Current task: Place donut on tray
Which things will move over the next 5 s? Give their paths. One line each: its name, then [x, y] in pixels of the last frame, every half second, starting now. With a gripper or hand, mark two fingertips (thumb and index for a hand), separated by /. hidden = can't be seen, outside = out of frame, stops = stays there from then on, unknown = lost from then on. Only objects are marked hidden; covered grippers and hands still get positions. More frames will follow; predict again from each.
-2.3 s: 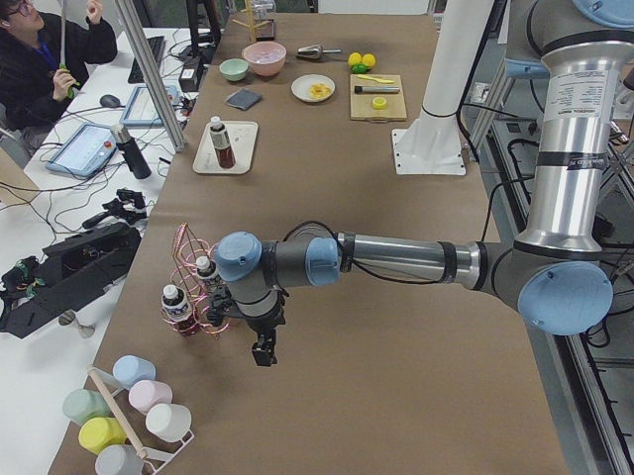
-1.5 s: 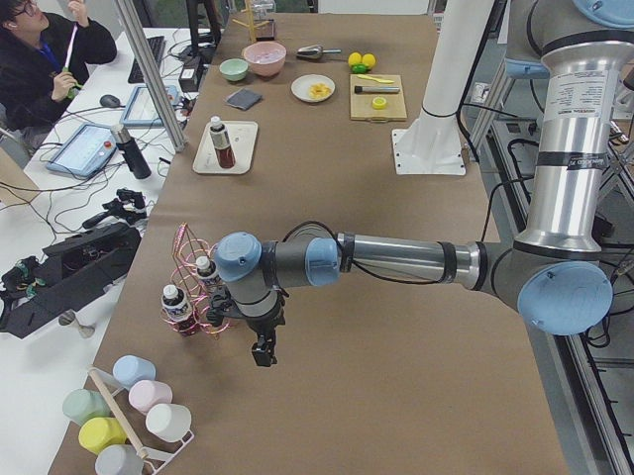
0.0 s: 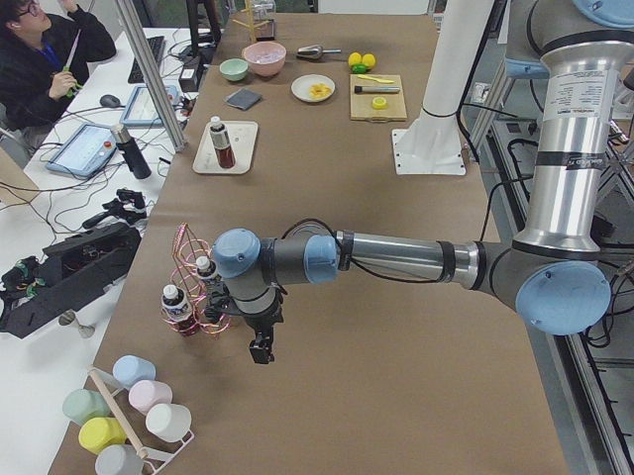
left gripper: [261, 363]/[263, 353] [257, 359]/[260, 350] [254, 359]/[257, 349] [251, 359]/[255, 348] [248, 357]/[252, 347] [246, 354]/[250, 343] [243, 350]/[247, 340] [241, 347]/[245, 337] [238, 345]/[242, 335] stops
right gripper: outside outside outside outside outside outside outside [312, 34]/[313, 31] [313, 50]/[314, 47] [312, 61]/[313, 58] [311, 71]/[312, 68]
hand on the right: [61, 4]/[57, 0] [54, 17]/[46, 8] [53, 19]/[45, 10] [53, 20]/[45, 11] [53, 21]/[45, 12] [53, 22]/[45, 13] [54, 22]/[46, 13] [55, 23]/[47, 14] [55, 22]/[47, 13] stops

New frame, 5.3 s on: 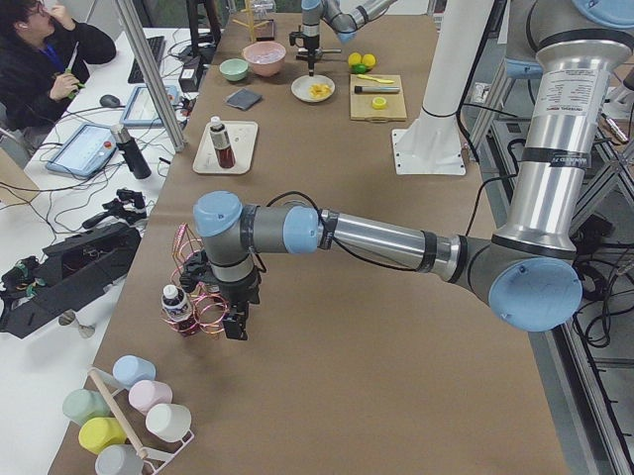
white plate with yellow donut: [313, 88] [313, 88] [313, 88] [313, 88] [313, 88] [312, 88] [307, 88] [303, 88] [297, 89] [279, 97] [262, 105]
right gripper: [311, 77]/[312, 74] [311, 78]/[312, 75] [311, 77]/[312, 74] [312, 78]/[313, 75] [313, 78]/[313, 75] [313, 78]/[313, 75] [309, 78]/[309, 75] [305, 77]/[305, 75] [298, 78]/[298, 76] [281, 86]/[281, 84] [265, 93]/[265, 91]
hand on the right: [54, 16]/[49, 10] [54, 15]/[49, 9] [54, 16]/[48, 9] [54, 16]/[48, 9] [54, 16]/[47, 9] [54, 16]/[47, 9] [54, 17]/[48, 10] [54, 18]/[49, 11] [56, 19]/[52, 12] [67, 21]/[70, 14] [75, 23]/[82, 15]

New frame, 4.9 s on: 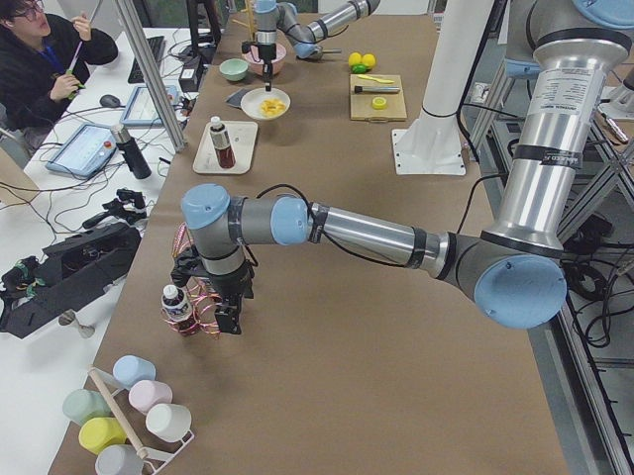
white plate with yellow donut: [266, 103] [254, 110] [242, 117] [231, 124] [228, 126] [226, 127] [223, 127] [223, 129] [224, 132] stops
left gripper: [228, 333]/[232, 324] [227, 332]/[231, 322] [226, 330]/[230, 320] [225, 328]/[229, 318] [224, 327]/[228, 317] [223, 326]/[227, 316] [222, 324]/[226, 314] [220, 322]/[224, 312] stops
right gripper: [268, 91]/[268, 89] [257, 97]/[257, 95] [246, 104]/[246, 101] [235, 110]/[236, 107] [233, 111]/[234, 108] [231, 112]/[232, 109] [230, 113]/[231, 110] [230, 113]/[231, 110] [229, 114]/[232, 110] [226, 114]/[234, 106] [234, 103]/[243, 95]
hand on the left: [72, 75]/[80, 84] [71, 70]/[79, 80] [70, 65]/[78, 75] [69, 59]/[77, 71] [70, 53]/[78, 65] [71, 50]/[79, 62] [71, 50]/[80, 62] [72, 51]/[81, 63] [72, 52]/[81, 64] stops

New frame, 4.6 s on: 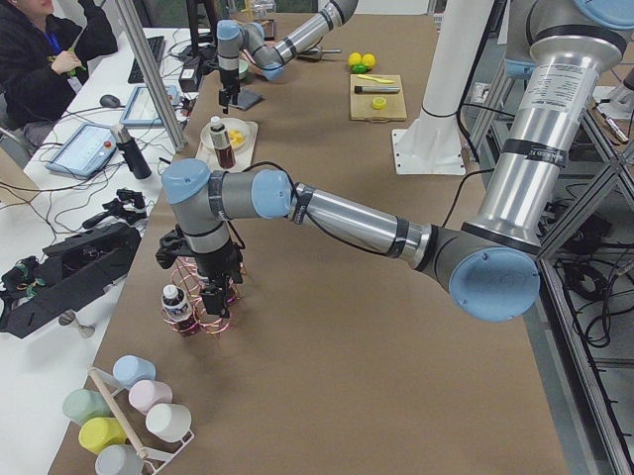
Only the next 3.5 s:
left gripper: [216, 317]/[220, 307] [218, 318]/[222, 308] [220, 319]/[224, 309] [225, 322]/[229, 312] [236, 330]/[240, 321] [247, 339]/[250, 329] [261, 352]/[264, 342] [282, 375]/[284, 365]
right gripper: [225, 114]/[234, 106] [236, 100]/[245, 93] [248, 86]/[256, 80] [262, 72]/[269, 67] [283, 57]/[288, 52] [305, 42]/[307, 37] [319, 30]/[320, 25] [321, 23]/[322, 19]
hand on the left: [72, 52]/[81, 64] [71, 57]/[80, 69] [69, 62]/[79, 74] [68, 66]/[78, 78] [68, 68]/[77, 81] [68, 70]/[77, 83] [66, 72]/[75, 85] [61, 76]/[70, 85]
hand on the right: outside outside outside [51, 11]/[45, 3] [52, 13]/[48, 4] [53, 14]/[51, 4] [58, 13]/[60, 4] [72, 8]/[80, 2]

